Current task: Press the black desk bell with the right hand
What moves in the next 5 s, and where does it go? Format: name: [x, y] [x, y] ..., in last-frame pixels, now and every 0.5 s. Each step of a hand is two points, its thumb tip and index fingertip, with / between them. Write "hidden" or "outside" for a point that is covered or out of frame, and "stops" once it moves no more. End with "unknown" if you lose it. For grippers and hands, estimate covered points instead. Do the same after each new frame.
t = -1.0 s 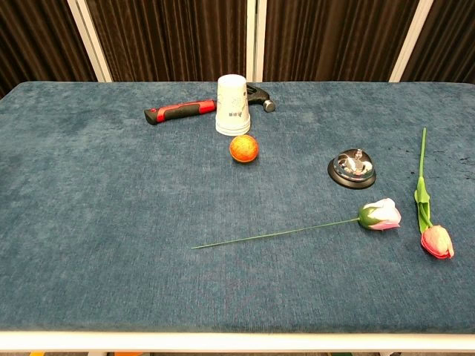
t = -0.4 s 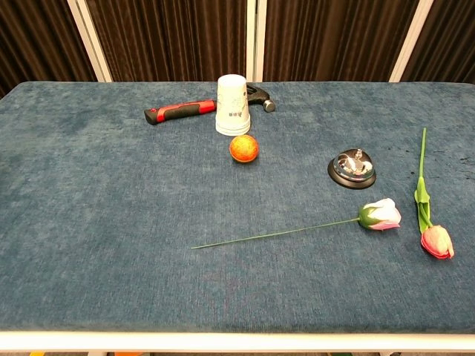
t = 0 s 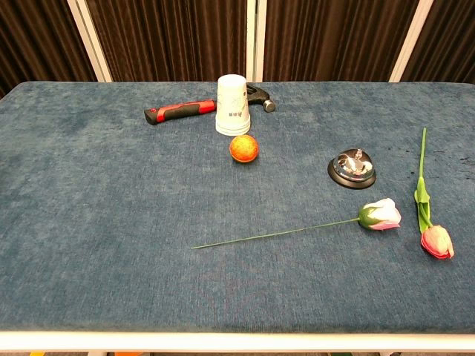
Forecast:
right robot hand: outside [462, 144]/[420, 112] [405, 162]/[364, 136] [404, 164]/[366, 139] [393, 168]/[357, 144] [392, 177]/[355, 151] [395, 175]/[358, 148] [395, 175]/[359, 148] [396, 177]/[360, 148] [398, 169]/[361, 145] [405, 154]/[368, 128]

